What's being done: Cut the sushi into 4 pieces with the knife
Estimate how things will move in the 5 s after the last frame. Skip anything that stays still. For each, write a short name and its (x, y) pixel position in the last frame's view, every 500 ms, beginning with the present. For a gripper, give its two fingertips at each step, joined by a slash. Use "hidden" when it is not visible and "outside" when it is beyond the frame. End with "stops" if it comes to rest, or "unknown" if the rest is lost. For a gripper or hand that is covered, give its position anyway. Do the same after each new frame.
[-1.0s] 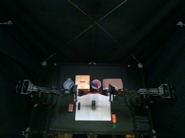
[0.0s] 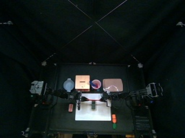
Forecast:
red plastic knife: (93, 100) (93, 101) (93, 102) (93, 102) (93, 102) (94, 102) (94, 100) (93, 104) stops
sushi piece with green filling: (94, 102) (94, 102) (94, 102) (94, 101) (93, 101) (93, 100) (93, 97) stops
robot's left gripper: (88, 101)/(88, 101) (88, 102)/(88, 102) (88, 102)/(88, 103) (88, 102)/(88, 102) (88, 102)/(88, 103) (89, 102)/(89, 102) (90, 100)/(90, 100) (88, 105)/(88, 106) (88, 106)/(88, 106) stops
robot's right gripper: (100, 100)/(100, 100) (99, 101)/(99, 101) (99, 102)/(99, 101) (99, 102)/(99, 101) (99, 102)/(99, 102) (99, 101)/(99, 101) (99, 99)/(99, 99) (100, 102)/(100, 102) (100, 103)/(100, 103) (100, 104)/(100, 103) (99, 105)/(99, 104)

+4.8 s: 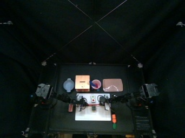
robot's left gripper: (88, 107)/(88, 107) (88, 107)/(88, 107) (88, 106)/(88, 106) (88, 102)/(88, 102) (88, 103)/(88, 103) (88, 106)/(88, 107) (89, 107)/(89, 107) (89, 107)/(89, 108) (89, 108)/(89, 108) (89, 107)/(89, 107) (89, 105)/(89, 105)

